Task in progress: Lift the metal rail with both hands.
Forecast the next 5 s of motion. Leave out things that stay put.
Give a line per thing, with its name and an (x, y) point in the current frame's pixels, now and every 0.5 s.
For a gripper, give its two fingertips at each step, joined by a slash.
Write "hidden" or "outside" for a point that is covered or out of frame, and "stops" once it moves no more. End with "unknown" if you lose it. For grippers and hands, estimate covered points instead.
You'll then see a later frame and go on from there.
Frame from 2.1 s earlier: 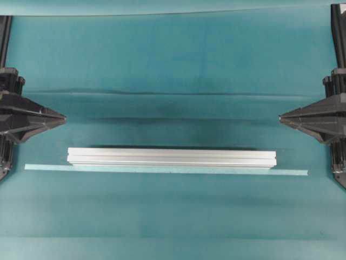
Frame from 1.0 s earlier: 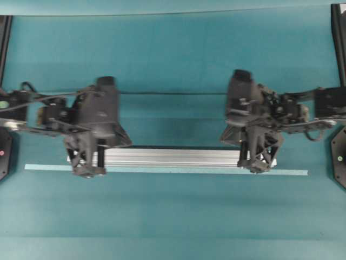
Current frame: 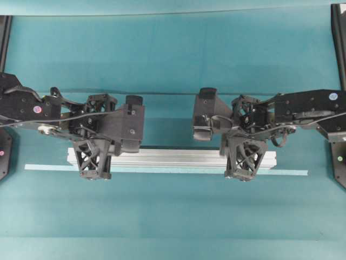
silver metal rail: (172, 158) (172, 158) (172, 158) (172, 158) (172, 158) (172, 158) (172, 157) (173, 153) (175, 146) (175, 140) (178, 129)
robot's left gripper: (133, 145)/(132, 155) (132, 137)/(127, 171) (132, 140)/(127, 174) (131, 144)/(127, 177) (132, 145)/(128, 177) (130, 155)/(128, 168) (131, 155)/(129, 167) (128, 148)/(126, 161) (128, 141)/(126, 155) (127, 134)/(126, 149) (127, 124)/(125, 140)
robot's right gripper: (218, 163)/(220, 145) (217, 176)/(220, 142) (218, 177)/(220, 144) (218, 179)/(221, 147) (218, 179)/(220, 147) (218, 170)/(219, 156) (218, 169)/(219, 155) (223, 164)/(225, 150) (228, 161)/(230, 145) (232, 154)/(234, 137) (240, 145)/(242, 127)

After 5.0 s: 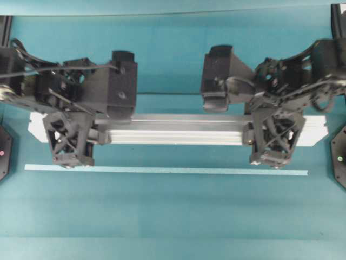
silver metal rail: (178, 129) (179, 118) (181, 100) (182, 91) (181, 94) (179, 108) (176, 122) (175, 134) (173, 145) (172, 150) (170, 155)
robot's left gripper: (127, 124)/(125, 140) (128, 111)/(127, 129) (126, 96)/(125, 115) (126, 87)/(125, 108) (127, 87)/(126, 107) (129, 100)/(129, 118) (129, 120)/(129, 136) (132, 132)/(131, 146) (133, 144)/(133, 157) (132, 147)/(131, 159) (130, 150)/(129, 163)
robot's right gripper: (240, 145)/(242, 128) (249, 135)/(251, 115) (256, 120)/(258, 98) (259, 111)/(260, 89) (258, 111)/(260, 89) (246, 123)/(247, 104) (232, 135)/(233, 118) (227, 146)/(228, 131) (220, 154)/(220, 140) (220, 162)/(220, 148) (217, 167)/(218, 154)

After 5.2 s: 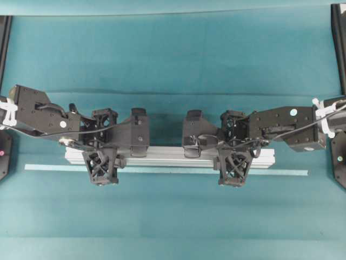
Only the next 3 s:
robot's left gripper: (129, 151)/(128, 163) (130, 152)/(130, 164) (132, 153)/(131, 165) (130, 149)/(129, 170) (130, 144)/(128, 175) (131, 135)/(129, 170) (123, 120)/(122, 158)
robot's right gripper: (218, 168)/(218, 155) (220, 168)/(221, 155) (220, 168)/(220, 155) (220, 170)/(221, 153) (222, 178)/(224, 147) (220, 172)/(221, 138) (229, 157)/(230, 120)

